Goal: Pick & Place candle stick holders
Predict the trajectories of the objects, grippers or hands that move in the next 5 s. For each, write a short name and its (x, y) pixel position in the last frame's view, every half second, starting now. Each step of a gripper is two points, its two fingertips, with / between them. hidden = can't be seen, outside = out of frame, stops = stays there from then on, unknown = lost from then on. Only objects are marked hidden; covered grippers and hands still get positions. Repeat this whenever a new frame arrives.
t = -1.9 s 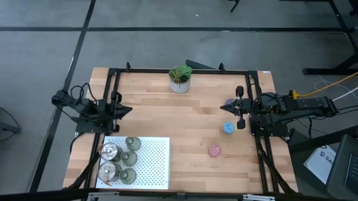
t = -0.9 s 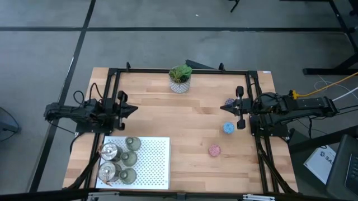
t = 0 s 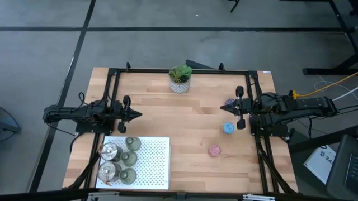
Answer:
robot's right gripper: (220, 108)/(220, 108) (220, 108)/(220, 108) (222, 104)/(222, 104) (221, 104)/(221, 104) (216, 107)/(216, 106) (211, 114)/(210, 107) (206, 122)/(205, 110) (213, 144)/(209, 132) (218, 153)/(213, 141) (218, 155)/(213, 144) (216, 156)/(211, 144)

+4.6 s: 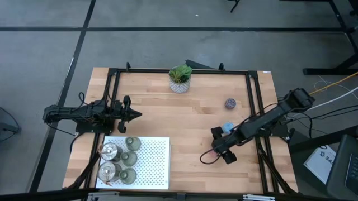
pink candle holder: (214, 150) (213, 150) (209, 148) (199, 142) (180, 139) (163, 140) (159, 145) (156, 147) stops
robot's right gripper: (218, 155)/(213, 144) (215, 155)/(210, 144) (211, 154)/(207, 143) (200, 149)/(197, 138) (183, 143)/(180, 131) (164, 150)/(159, 137) (160, 154)/(155, 142) (160, 154)/(155, 141) (167, 151)/(161, 137) (199, 126)/(195, 111) (212, 120)/(210, 105)

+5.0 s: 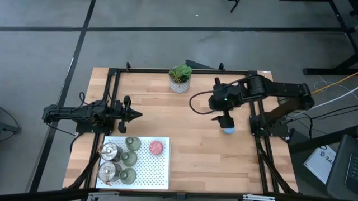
blue candle holder: (228, 127) (228, 127) (228, 127) (227, 128) (227, 128) (225, 129) (217, 135) (206, 143) (190, 150) (171, 155) (161, 160)
robot's right gripper: (212, 120)/(210, 105) (220, 125)/(222, 113) (227, 134)/(229, 122) (225, 135)/(228, 124) (224, 137)/(227, 127) (224, 139)/(227, 130) (215, 142)/(216, 132) (207, 148)/(205, 137) (192, 161)/(186, 149) (173, 160)/(166, 148) (165, 169)/(157, 158)

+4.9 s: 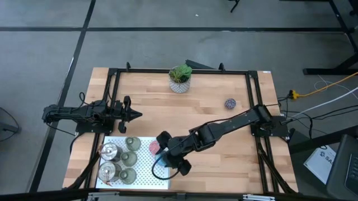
blue candle holder: (162, 160) (158, 163) (154, 166) stops
robot's right gripper: (165, 166)/(157, 155) (162, 175)/(153, 164) (159, 176)/(150, 163) (167, 176)/(156, 163) (186, 161)/(176, 146) (201, 150)/(192, 135) (204, 137)/(196, 123) (205, 131)/(200, 116) (216, 123)/(215, 108) (216, 116)/(220, 104) (223, 102)/(233, 95)

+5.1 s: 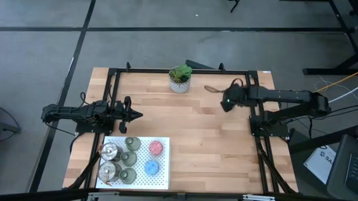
purple candle holder: hidden (230, 104) (230, 104) (229, 103) (229, 103) (226, 103) (217, 105) (201, 109) (192, 120) (186, 134) (174, 166)
robot's right gripper: (228, 102)/(239, 96) (228, 100)/(238, 96) (226, 106)/(236, 101) (225, 105)/(235, 100) (226, 105)/(235, 100) (226, 106)/(233, 101) (215, 108)/(222, 101) (199, 114)/(203, 105) (191, 126)/(193, 115) (186, 141)/(186, 129) (178, 177)/(171, 163)

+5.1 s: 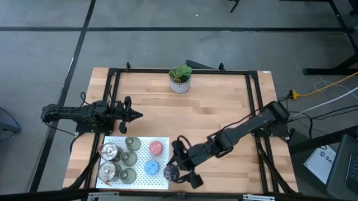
blue candle holder: (152, 167) (152, 167) (152, 167) (150, 164) (148, 161) stops
purple candle holder: (171, 173) (163, 177) (160, 179) (159, 178) (157, 177) (157, 175) (158, 179) (158, 180) (158, 180) (157, 179) (149, 176)
robot's right gripper: (175, 181)/(168, 166) (165, 184)/(160, 170) (162, 186)/(156, 172) (160, 189)/(155, 175) (157, 182)/(153, 169) (158, 184)/(153, 168) (159, 187)/(154, 171) (164, 178)/(159, 162) (173, 184)/(172, 180) (164, 180)/(164, 179) (160, 176)/(160, 175)

